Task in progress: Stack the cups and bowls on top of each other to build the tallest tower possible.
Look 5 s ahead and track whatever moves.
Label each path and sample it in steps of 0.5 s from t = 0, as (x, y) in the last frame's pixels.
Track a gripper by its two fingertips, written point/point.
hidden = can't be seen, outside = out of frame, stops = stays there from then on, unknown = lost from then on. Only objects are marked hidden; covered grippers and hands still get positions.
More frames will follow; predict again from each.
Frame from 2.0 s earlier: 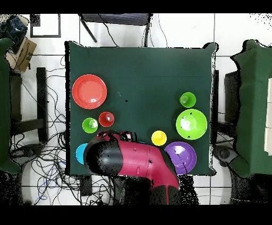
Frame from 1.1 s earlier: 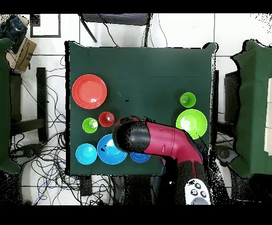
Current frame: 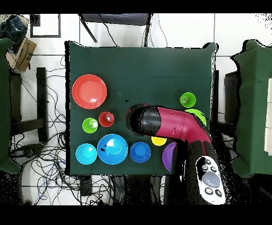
gripper: (142, 109)/(151, 109) (148, 104)/(157, 105) (151, 98)/(160, 99) (147, 98)/(156, 98) (148, 96)/(157, 96) (150, 93)/(160, 93) (149, 96)/(159, 96) (148, 99)/(157, 99) (145, 104)/(154, 104) (143, 110)/(152, 110) (143, 110)/(152, 110)

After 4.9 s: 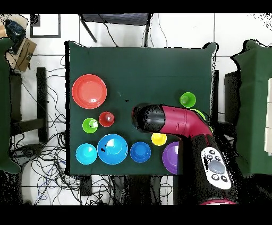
gripper: (143, 110)/(152, 110) (143, 111)/(152, 111) (143, 111)/(152, 111) (145, 113)/(154, 113) (150, 115)/(159, 115) (151, 120)/(160, 120) (148, 123)/(156, 122) (147, 124)/(155, 124) (147, 124)/(155, 124) (148, 123)/(157, 123) (150, 125)/(158, 125)

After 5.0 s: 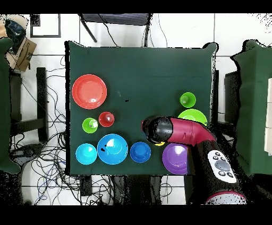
gripper: (150, 124)/(158, 124) (150, 125)/(158, 125) (151, 127)/(159, 127) (150, 129)/(158, 129) (148, 128)/(156, 128) (149, 130)/(157, 129) (151, 132)/(159, 132) (150, 132)/(158, 132) (150, 134)/(158, 134) (151, 136)/(159, 136) (151, 137)/(159, 137)

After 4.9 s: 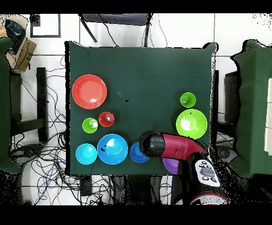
yellow cup: hidden (161, 139) (161, 139) (161, 139) (161, 139) (160, 140) (161, 140) (162, 137) (157, 129) (153, 124) hidden
gripper: (151, 137)/(159, 137) (152, 137)/(160, 137) (153, 136)/(161, 136) (151, 138)/(159, 138) (149, 138)/(157, 138) (149, 140)/(156, 140) (154, 139)/(154, 139) (154, 137)/(154, 137) (150, 129)/(150, 129) (143, 117)/(143, 117) (143, 109)/(143, 109)

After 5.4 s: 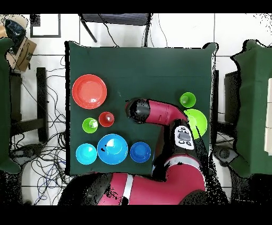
gripper: (143, 106)/(143, 106) (142, 105)/(142, 105) (140, 103)/(140, 103) (140, 102)/(140, 102) (140, 100)/(140, 100) (140, 99)/(140, 99) (141, 99)/(141, 99) (135, 98)/(143, 98) (135, 97)/(142, 97) (137, 95)/(145, 96) (142, 91)/(151, 92)

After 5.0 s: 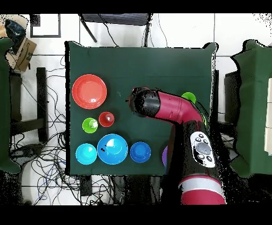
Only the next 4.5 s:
gripper: (142, 91)/(151, 92) (153, 92)/(162, 94) (163, 96)/(172, 98) (167, 98)/(175, 100) (165, 98)/(174, 99) (162, 98)/(171, 98) (161, 96)/(170, 96) (162, 93)/(171, 94) (167, 90)/(176, 91) (175, 90)/(184, 91)

